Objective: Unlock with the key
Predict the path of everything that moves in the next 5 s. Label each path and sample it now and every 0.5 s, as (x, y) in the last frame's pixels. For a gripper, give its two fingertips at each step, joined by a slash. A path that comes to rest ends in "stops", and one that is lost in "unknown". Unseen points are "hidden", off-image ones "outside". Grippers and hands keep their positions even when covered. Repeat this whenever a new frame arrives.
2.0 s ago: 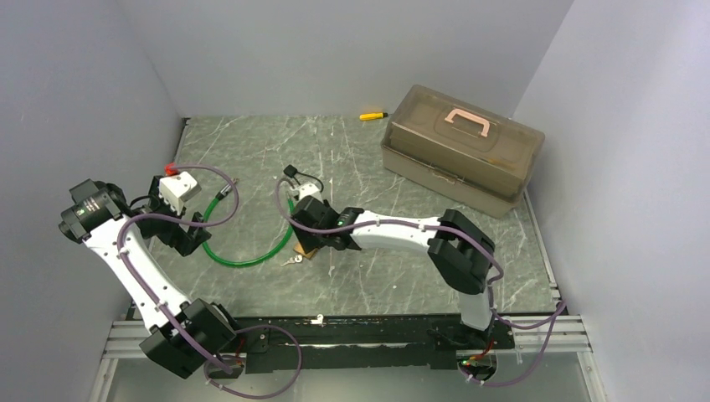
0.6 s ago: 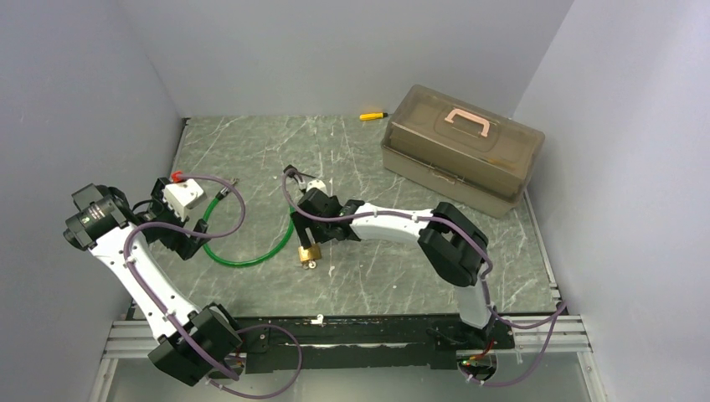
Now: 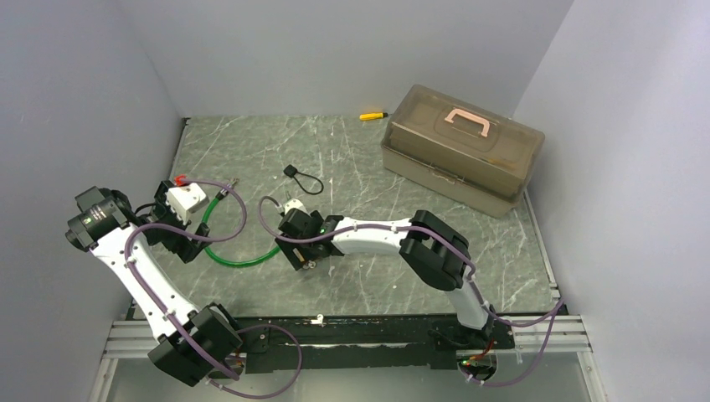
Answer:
brass padlock: (302, 250) (306, 249) (309, 247) (309, 247) (310, 247) (314, 249) (315, 250) (310, 229) (292, 202) (261, 198) (246, 196)
small silver keys: (311, 264) hidden hidden (327, 259) (327, 262) (327, 264) (329, 265) (327, 243) (314, 215) (286, 211) (274, 218)
robot's left gripper: (190, 211)/(213, 239) (192, 211)/(215, 240) (248, 227)/(253, 262) (304, 234)/(289, 262) (320, 230)/(306, 256) (317, 239)/(309, 258) (320, 240)/(311, 258) (316, 231)/(310, 248) (297, 199)/(295, 223) (269, 190)/(268, 211) (258, 191)/(254, 208)
robot's right gripper: (298, 260)/(321, 243) (316, 261)/(333, 246) (332, 252)/(349, 235) (355, 210)/(381, 199) (371, 203)/(396, 198) (373, 197)/(398, 192) (374, 195)/(397, 190) (372, 188)/(392, 183) (345, 188)/(353, 175) (305, 207)/(311, 189) (285, 216)/(293, 198)

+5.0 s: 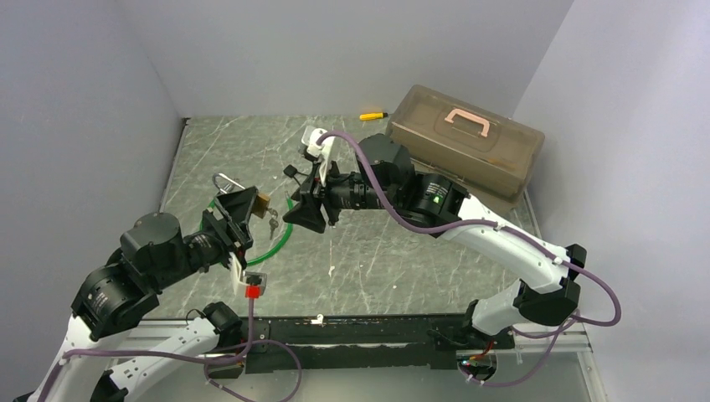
brass padlock: (245, 195) (245, 195) (244, 197) (242, 196) (243, 194) (244, 193) (245, 193) (243, 194) (243, 199) (279, 201) (285, 218)
robot's left gripper: (257, 192)/(253, 208) (257, 192)/(253, 208) (257, 193)/(254, 208) (252, 194)/(248, 208) (258, 192)/(255, 202) (261, 191)/(259, 198) (254, 184)/(256, 201) (256, 191)/(258, 212) (259, 194)/(258, 213) (242, 184)/(251, 221) (267, 194)/(265, 225)
robot's right gripper: (284, 216)/(292, 197) (272, 221)/(278, 206) (271, 214)/(271, 213) (265, 215)/(265, 214) (272, 209)/(273, 209) (277, 206)/(277, 206) (294, 193)/(301, 171) (257, 215)/(269, 181) (258, 211)/(259, 207) (292, 212)/(294, 208) (297, 231)/(298, 226)

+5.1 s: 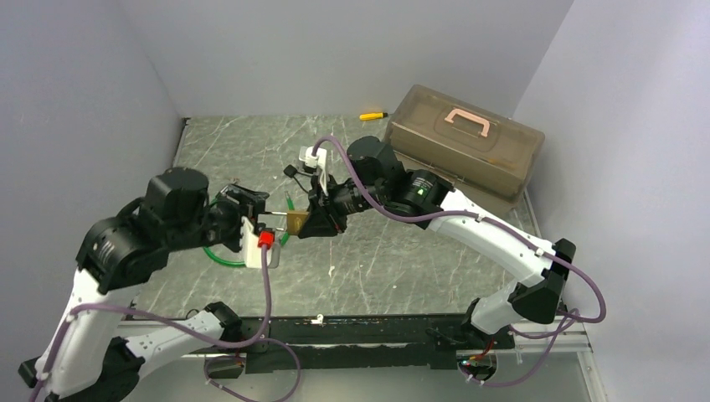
brass padlock: (286, 221) (296, 213) (306, 206) (316, 211) (325, 226) (329, 235) (333, 243) stops
small silver keys: hidden hidden (336, 220) (338, 215) hidden hidden (353, 251) stops
robot's left gripper: (269, 197)/(266, 224) (273, 213)/(273, 213) (285, 199)/(280, 231) (260, 162)/(270, 201) (226, 163)/(249, 191) (223, 182)/(247, 209) (222, 202)/(245, 227) (205, 201)/(233, 216) (227, 220)/(252, 228) (230, 206)/(255, 215) (225, 195)/(252, 202)
robot's right gripper: (299, 232)/(299, 227) (306, 234)/(306, 230) (315, 207)/(316, 207) (321, 215)/(323, 215) (330, 236)/(333, 236) (334, 252)/(338, 251) (337, 245)/(357, 239) (382, 194)/(413, 194) (456, 203)/(485, 219) (479, 205)/(507, 223) (470, 198)/(498, 210)

